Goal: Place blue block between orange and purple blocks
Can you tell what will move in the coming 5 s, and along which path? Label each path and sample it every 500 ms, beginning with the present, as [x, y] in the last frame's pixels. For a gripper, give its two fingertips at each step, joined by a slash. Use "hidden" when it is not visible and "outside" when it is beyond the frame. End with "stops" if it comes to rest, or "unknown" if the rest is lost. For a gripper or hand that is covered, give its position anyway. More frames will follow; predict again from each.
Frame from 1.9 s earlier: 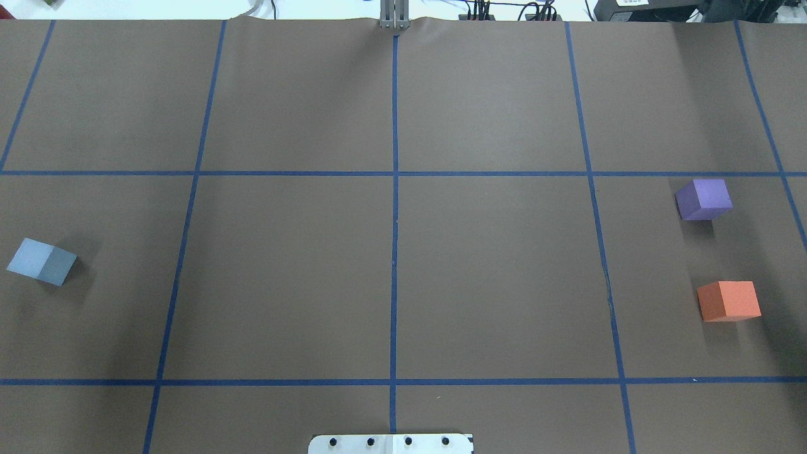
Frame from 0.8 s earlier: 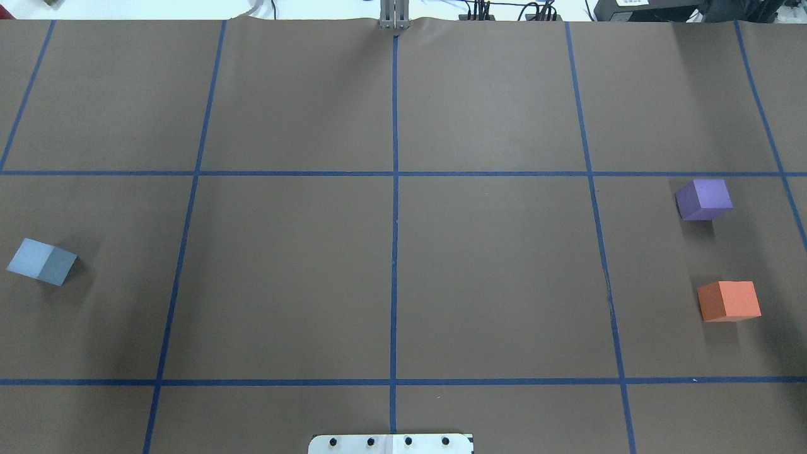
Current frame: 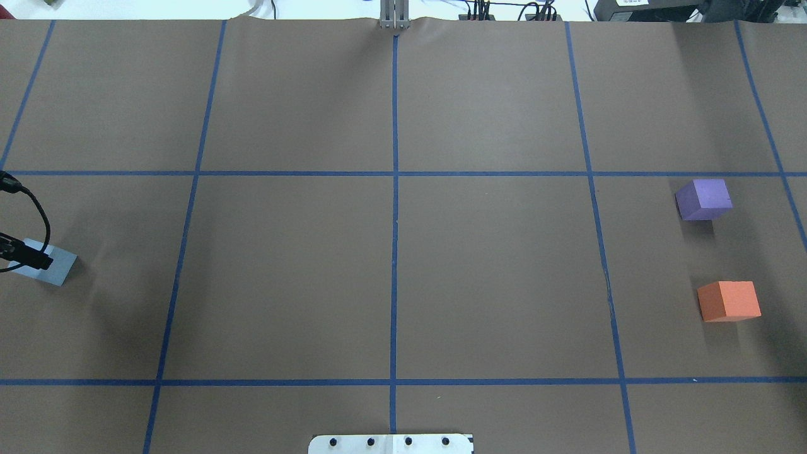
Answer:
light blue block: [42, 261] [48, 260] [94, 254] [259, 261] [401, 265] [460, 265] [468, 264] stops
robot's left gripper: [1, 242]/[43, 260] [19, 252]/[60, 269] [78, 240]/[105, 247] [243, 254]/[270, 252] [401, 262]/[427, 257] [446, 262]/[473, 258] [453, 263]/[480, 258] [444, 252]/[491, 242] [360, 247]/[409, 235] [239, 243]/[289, 237] [202, 237]/[252, 232]
robot's right gripper: outside outside outside outside outside outside outside outside outside [773, 203]/outside [636, 218]/[675, 211]

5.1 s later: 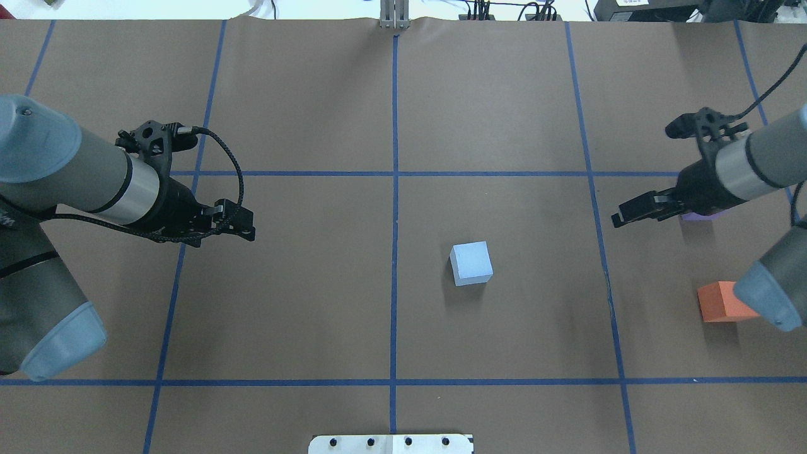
light blue block: [470, 264] [470, 264] [470, 264] [472, 264] [479, 261] [522, 242] [617, 239] [706, 242] [732, 244] [716, 246] [713, 247]
robot's right gripper: [613, 221]/[653, 215] [476, 247]/[522, 249] [450, 257]/[498, 258] [456, 259]/[502, 258] [455, 265]/[495, 264] [503, 240]/[532, 242] [638, 221]/[668, 222] [722, 240]/[753, 242] [721, 241]/[750, 244] [701, 245]/[729, 246] [697, 246]/[725, 248]

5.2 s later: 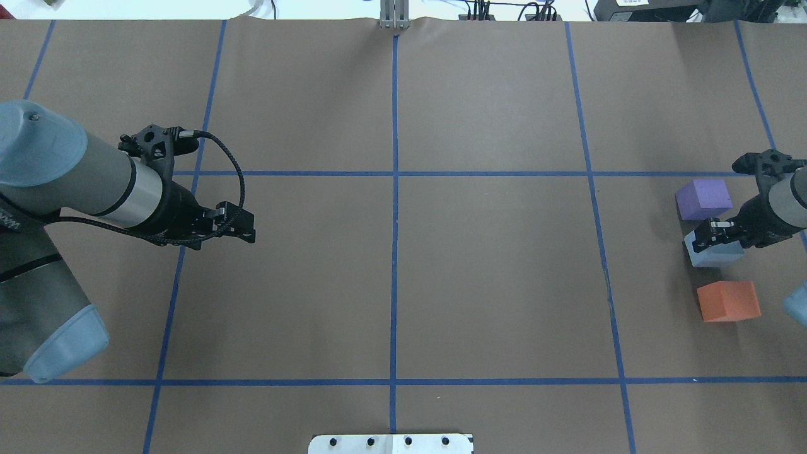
robot's left gripper: [202, 240]/[252, 235] [202, 240]/[252, 234] [202, 240]/[252, 234] [190, 234]/[240, 227] [96, 220]/[149, 214] outside outside outside stops
robot's right gripper: [697, 246]/[725, 248] [699, 246]/[728, 247] [696, 245]/[733, 246] [702, 243]/[747, 244] [759, 223]/[803, 229] [802, 213]/outside outside outside outside stops

